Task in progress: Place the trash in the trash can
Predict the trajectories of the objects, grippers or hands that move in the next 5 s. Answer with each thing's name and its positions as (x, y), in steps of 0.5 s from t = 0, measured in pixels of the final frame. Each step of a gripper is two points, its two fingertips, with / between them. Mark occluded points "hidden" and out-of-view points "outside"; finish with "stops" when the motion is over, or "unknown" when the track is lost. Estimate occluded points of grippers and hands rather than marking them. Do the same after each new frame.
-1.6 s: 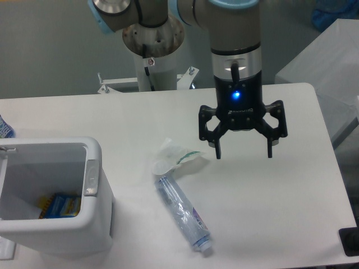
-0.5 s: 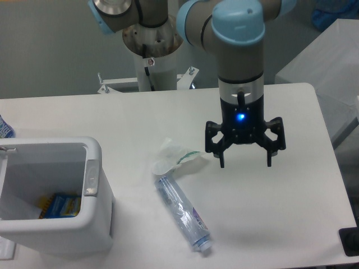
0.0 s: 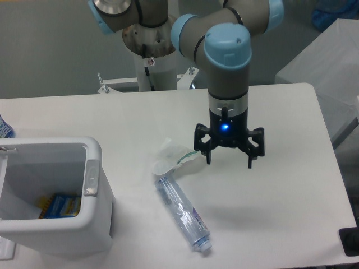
translucent white plastic bag: (176, 158) (176, 158) (176, 158) (175, 158) (173, 158) (169, 159) (164, 160) (158, 161) (98, 162) (28, 159) (46, 192)
gripper: (250, 166)/(212, 162) (226, 164)/(197, 152) (214, 168)/(189, 152) (207, 169)/(185, 154) (198, 164)/(191, 159) (197, 162)/(196, 161) (205, 157)/(204, 157) (196, 167)/(194, 166) (139, 169)/(137, 168) (51, 171)/(49, 170) (60, 182)/(22, 163)

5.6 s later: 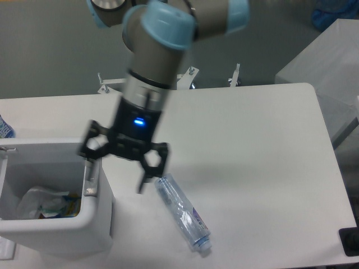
clear plastic bottle: (183, 212) (183, 212) (183, 212) (183, 212) (183, 212) (183, 212) (183, 211) (183, 210) (170, 204) (155, 198) (134, 195)
gripper: (126, 187)/(80, 174) (212, 206)/(176, 208) (234, 232)/(205, 244) (235, 241)/(208, 254) (230, 245)/(204, 258) (222, 247)/(203, 256) (217, 249)/(205, 254) (217, 249)/(205, 254) (226, 244)/(214, 248) (208, 217)/(190, 219) (157, 154)/(135, 150)

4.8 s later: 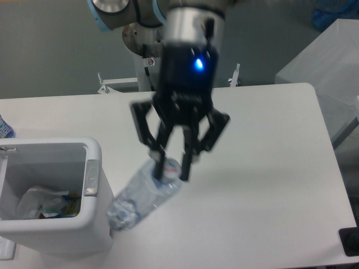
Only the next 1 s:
clear plastic bottle: (145, 194) (113, 197) (82, 199)
gripper: (181, 180)/(161, 178) (104, 124)/(79, 118) (52, 146)/(21, 137)

